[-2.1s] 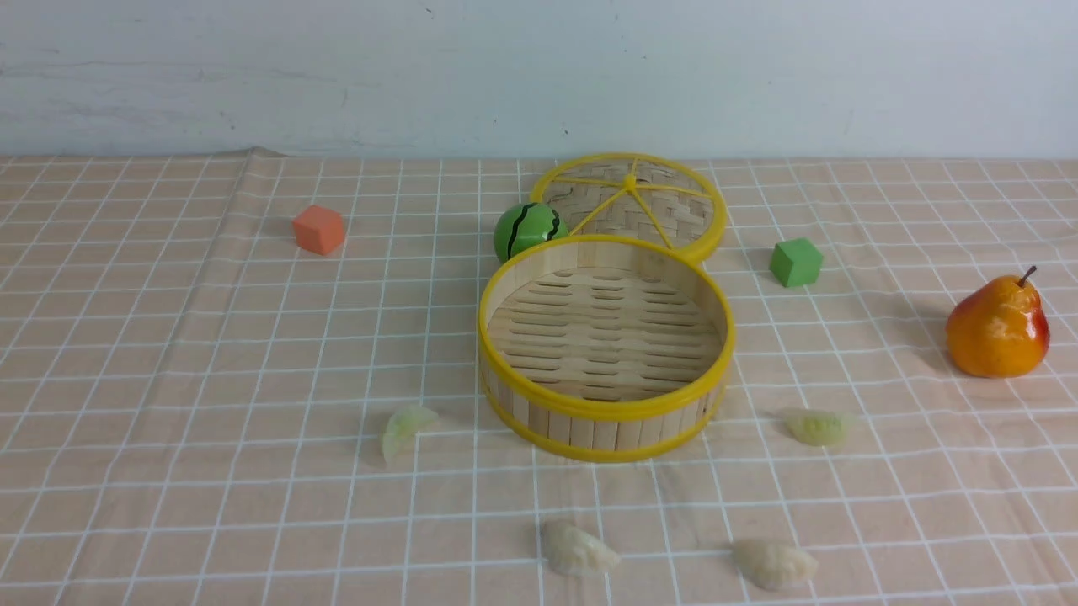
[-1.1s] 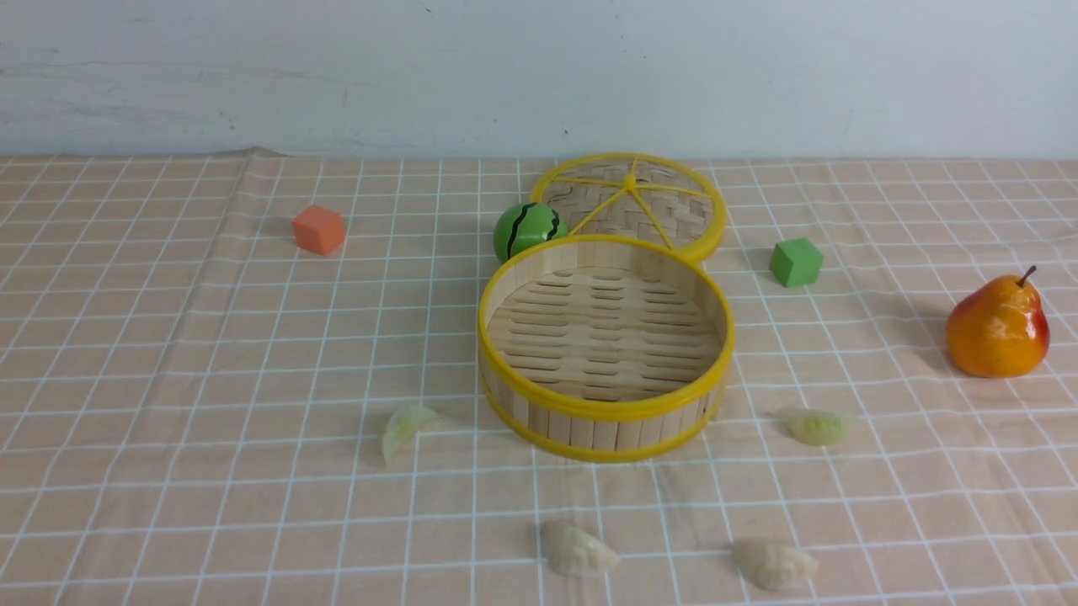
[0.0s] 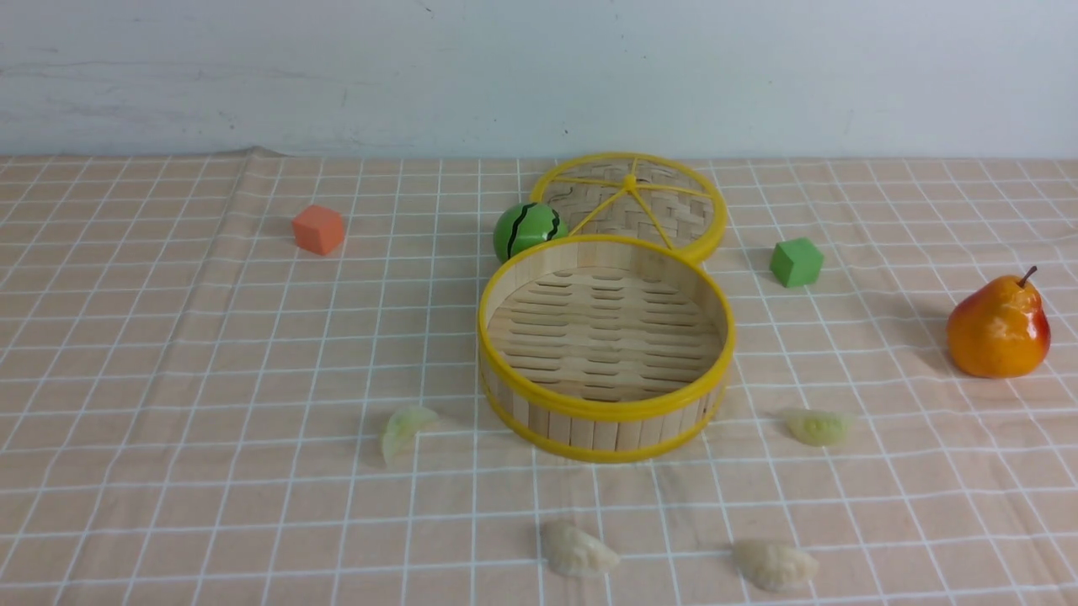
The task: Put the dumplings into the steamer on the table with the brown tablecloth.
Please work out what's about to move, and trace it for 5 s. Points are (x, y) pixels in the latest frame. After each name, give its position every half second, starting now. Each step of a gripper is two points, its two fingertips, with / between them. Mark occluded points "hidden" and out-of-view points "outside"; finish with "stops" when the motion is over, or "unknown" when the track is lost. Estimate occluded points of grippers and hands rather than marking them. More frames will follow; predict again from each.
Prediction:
pale green dumpling: (406, 431) (406, 431) (406, 431) (406, 431) (406, 429) (406, 426) (406, 424) hidden hidden (643, 320) (643, 320)
robot's left gripper: outside outside/(98, 604) (34, 475)/(35, 475) (128, 489)/(128, 489) (306, 418)/(372, 444) (376, 412)/(424, 441) (409, 405)/(432, 414) (587, 270)/(613, 273) (641, 306)/(669, 309) (596, 203)/(674, 209) (453, 15)/(471, 19)
robot's right gripper: outside outside outside (926, 521)/(927, 520) outside outside outside outside outside (1042, 603)/(1048, 592) (936, 551)/(942, 541)

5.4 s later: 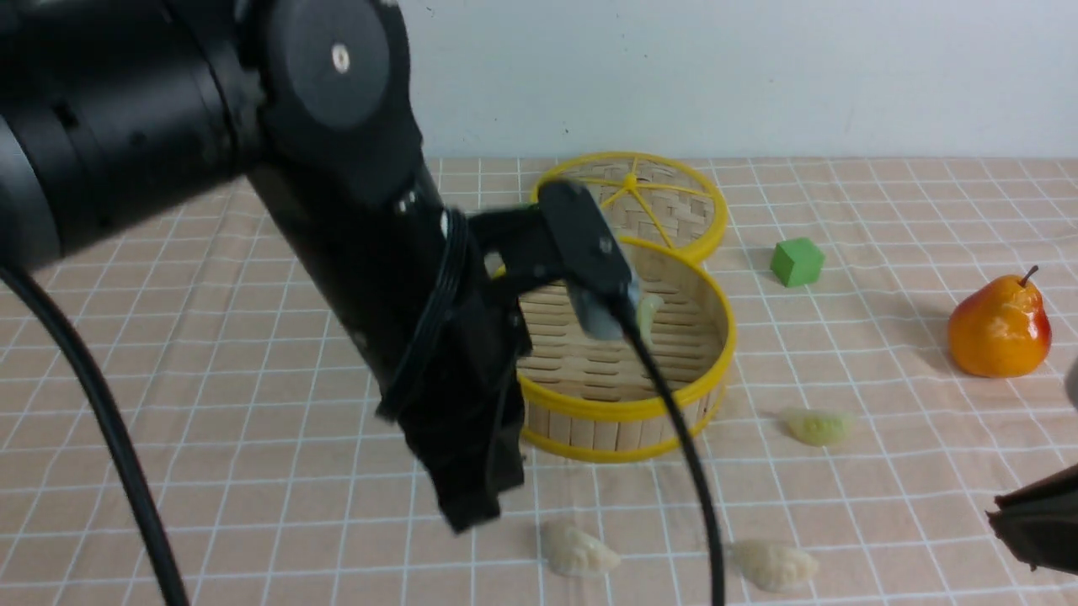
white dumpling: (578, 549) (578, 549) hidden hidden hidden (561, 333) stops
white dumpling: (775, 564) (775, 564) (775, 564) (775, 564) (775, 564) (775, 564) (775, 564) (775, 564) (775, 564) hidden (664, 335)
robot's left gripper: (504, 479)/(504, 479) (570, 531)/(575, 552) (582, 530)/(598, 592) (584, 536)/(598, 571) (568, 274)/(603, 284) (565, 316)/(590, 318) (515, 188)/(588, 193) (357, 63)/(357, 63) (148, 385)/(148, 385) (17, 542)/(17, 542) (26, 527)/(26, 527)
robot's right gripper: (1005, 531)/(1012, 520) (1034, 528)/(1043, 517) (1037, 534)/(1046, 521) (1037, 536)/(1048, 522) (1036, 537)/(1048, 520) (1040, 542)/(1052, 526) (1015, 494)/(1026, 482) (837, 510)/(843, 504) (760, 598)/(786, 530) (765, 575)/(775, 548) (631, 333)/(655, 320)

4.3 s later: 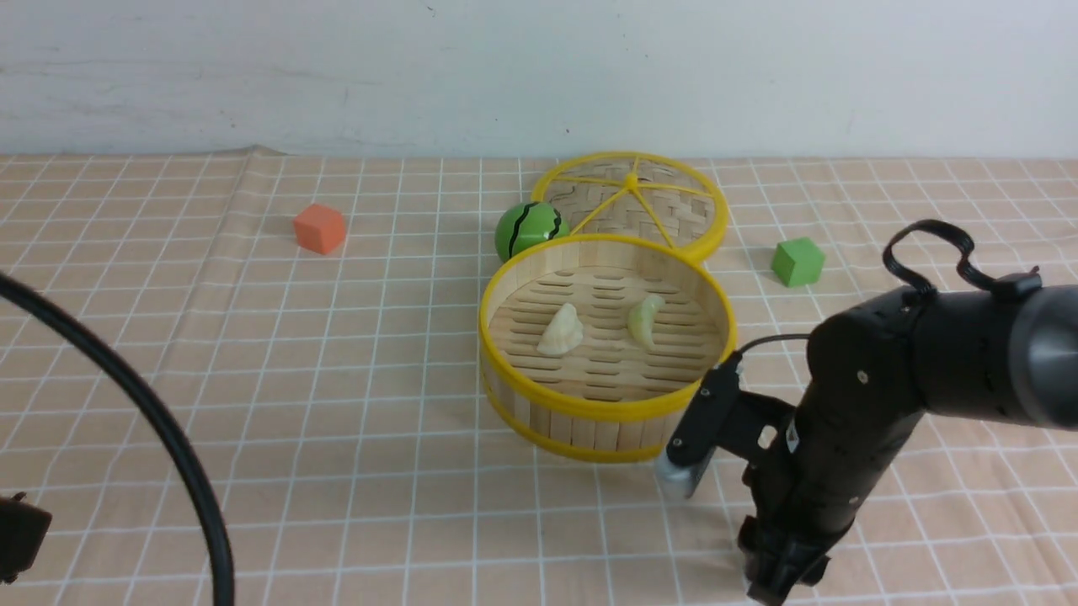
white dumpling: hidden (664, 335) (610, 360) (586, 379) stops
pale green dumpling: hidden (817, 428) (817, 428) (817, 428) (817, 428) (819, 431) (805, 351) (669, 352) (632, 359) stops
robot's left gripper: (27, 533)/(27, 533) (22, 533)/(22, 533) (27, 526)/(27, 526) (21, 535)/(21, 535) (22, 534)/(23, 535) (40, 544)/(43, 545) (42, 553)/(45, 554) (44, 545)/(50, 547) outside outside outside
robot's right gripper: (760, 582)/(777, 539) (688, 409)/(707, 389) (575, 353)/(598, 344) (594, 337)/(660, 298) (829, 383)/(871, 345) (791, 441)/(817, 400) (785, 375)/(801, 360) (607, 341)/(625, 328) (604, 330)/(643, 306) (725, 163)/(726, 163) (977, 237)/(978, 236)

